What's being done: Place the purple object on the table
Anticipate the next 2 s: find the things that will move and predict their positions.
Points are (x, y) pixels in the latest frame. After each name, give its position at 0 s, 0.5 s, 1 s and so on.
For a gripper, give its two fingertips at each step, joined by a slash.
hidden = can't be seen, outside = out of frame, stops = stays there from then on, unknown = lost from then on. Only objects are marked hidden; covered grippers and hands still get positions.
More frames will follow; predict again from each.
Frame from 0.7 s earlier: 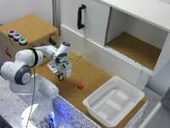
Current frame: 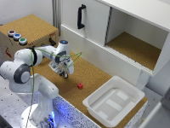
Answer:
dark purple block: (66, 76) (72, 74) (75, 73) stops
gripper: (67, 72)/(65, 71) (73, 71)/(71, 70) (78, 69)/(75, 68) (77, 70)/(75, 68) (79, 67)/(73, 63)

